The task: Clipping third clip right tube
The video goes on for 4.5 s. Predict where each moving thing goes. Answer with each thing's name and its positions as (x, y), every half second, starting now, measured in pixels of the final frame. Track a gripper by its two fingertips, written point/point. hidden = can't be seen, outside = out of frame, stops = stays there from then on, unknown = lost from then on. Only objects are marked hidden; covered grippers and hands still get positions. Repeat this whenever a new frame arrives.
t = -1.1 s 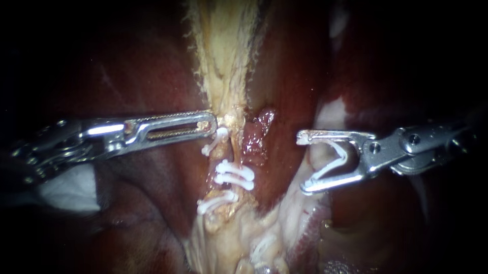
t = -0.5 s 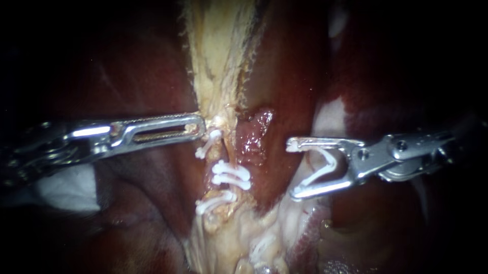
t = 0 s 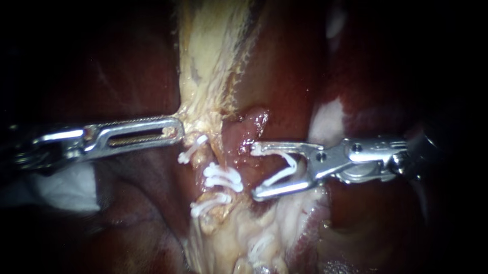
white surgical clip: (276, 168) (246, 167) (226, 169) (230, 166) (220, 170) (213, 189) (203, 187) (204, 173) (204, 164) (206, 155)
left gripper: (182, 125)/(184, 132) (177, 126)/(179, 134) (174, 127)/(176, 135) (171, 126)/(174, 133) (172, 127)/(174, 135) (169, 123)/(172, 131) (172, 123)/(174, 131) stops
right gripper: (251, 148)/(254, 195) (223, 148)/(225, 191) (204, 150)/(206, 192) (208, 147)/(210, 188) (202, 151)/(198, 193) (189, 172)/(194, 213) (178, 173)/(182, 208) (178, 159)/(181, 192) (178, 153)/(181, 182) (179, 155)/(181, 160)

